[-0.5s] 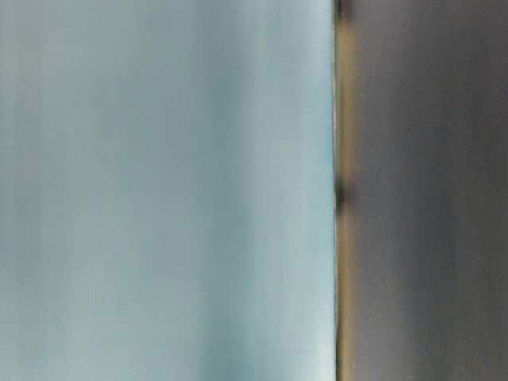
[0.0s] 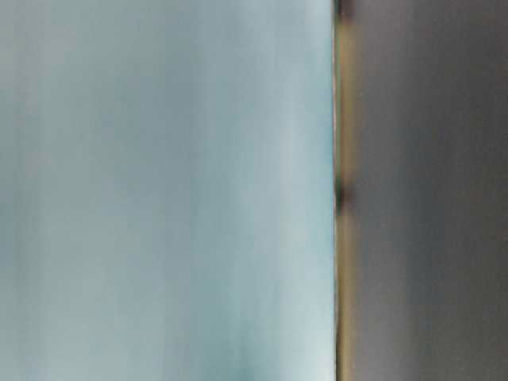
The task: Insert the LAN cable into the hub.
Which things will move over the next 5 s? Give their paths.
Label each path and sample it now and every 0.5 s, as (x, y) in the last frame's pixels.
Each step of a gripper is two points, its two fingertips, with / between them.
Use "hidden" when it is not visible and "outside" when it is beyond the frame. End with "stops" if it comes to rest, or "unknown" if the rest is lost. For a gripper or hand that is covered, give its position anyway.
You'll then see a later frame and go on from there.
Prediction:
gray USB hub: hidden hidden hidden hidden hidden hidden (437, 345) (424, 348) (416, 349) (416, 349) (411, 341)
left gripper: outside outside outside (452, 366)/(457, 377) (487, 350)/(488, 364) (506, 350)/(506, 365) (454, 356)/(471, 370) (410, 358)/(437, 373) (403, 360)/(430, 375) (403, 361)/(430, 376) (398, 353)/(427, 369)
right gripper: outside outside outside (321, 22)/(331, 9) (319, 26)/(330, 13) (322, 25)/(333, 13) (348, 35)/(360, 22) (412, 71)/(440, 58) (506, 109)/(506, 60) (506, 123)/(506, 84) (506, 114)/(506, 96)

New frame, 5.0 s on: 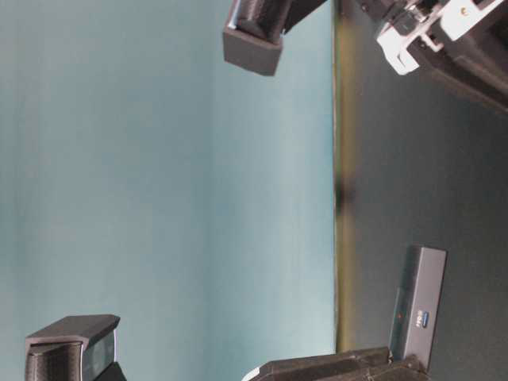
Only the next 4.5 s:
gray USB hub: (411, 341) (410, 328) (409, 315) (412, 305) (419, 299) (431, 293) (445, 291) (446, 277) (474, 302) (485, 308)
blue LAN cable: hidden hidden hidden (472, 142) (476, 139) (484, 138) (490, 142) (482, 117) (497, 163) (499, 176)
left gripper: (398, 353)/(427, 370) (396, 338)/(426, 356) (394, 323)/(426, 342) (397, 311)/(429, 331) (405, 303)/(439, 324) (418, 294)/(452, 316) (434, 284)/(469, 308) (435, 268)/(472, 289) (462, 299)/(497, 321) (474, 306)/(506, 325)
right gripper: (506, 113)/(506, 95) (492, 132)/(500, 120) (477, 150)/(492, 146) (470, 161)/(490, 160) (472, 160)/(493, 160) (479, 161)/(500, 160) (486, 168)/(506, 167) (473, 157)/(500, 152) (465, 49)/(502, 31) (430, 6)/(441, 0)

